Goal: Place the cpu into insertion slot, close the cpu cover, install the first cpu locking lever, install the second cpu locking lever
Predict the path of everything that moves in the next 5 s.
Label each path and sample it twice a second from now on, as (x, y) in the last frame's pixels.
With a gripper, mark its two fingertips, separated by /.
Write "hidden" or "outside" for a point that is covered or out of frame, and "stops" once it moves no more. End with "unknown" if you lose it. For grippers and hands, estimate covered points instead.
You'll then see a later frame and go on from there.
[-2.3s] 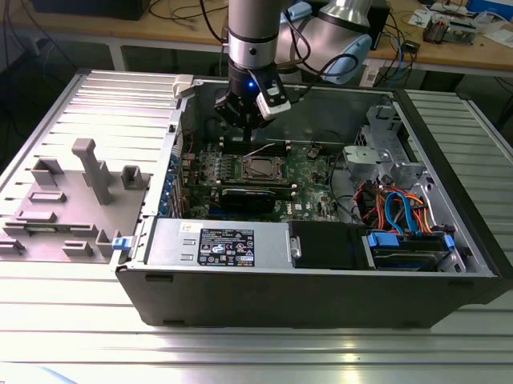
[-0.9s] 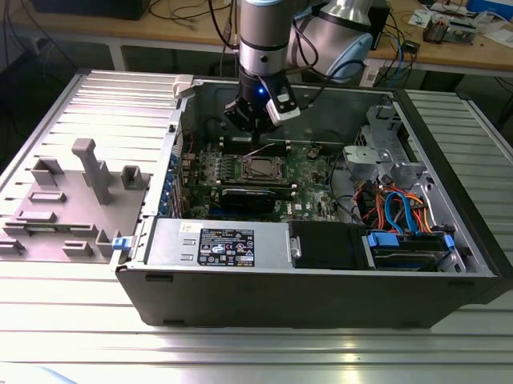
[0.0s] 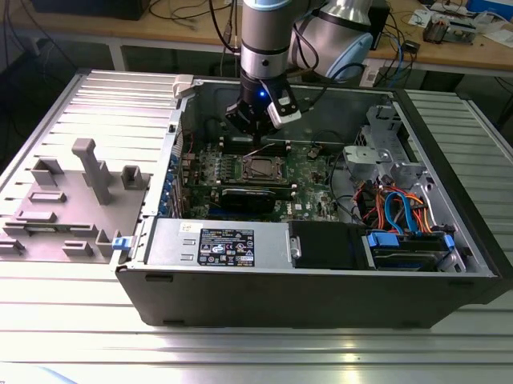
gripper: (256, 147)/(256, 147) (256, 147)/(256, 147) (257, 147)/(256, 147) (258, 147)/(257, 147) (259, 147)/(259, 147) (260, 148)/(260, 148) (260, 148)/(260, 148) (261, 148)/(261, 148) (263, 148)/(263, 148) stops

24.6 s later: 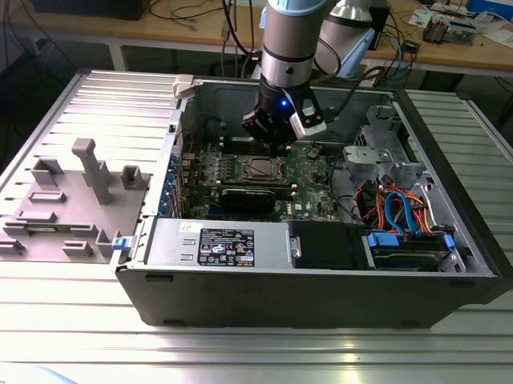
gripper: (273, 155)/(272, 155) (273, 157)/(272, 157) (273, 158)/(272, 158) (273, 158)/(272, 158) (273, 159)/(272, 159) (273, 158)/(272, 158) (272, 162)/(272, 162) (267, 164)/(267, 164) (266, 168)/(266, 168) stops

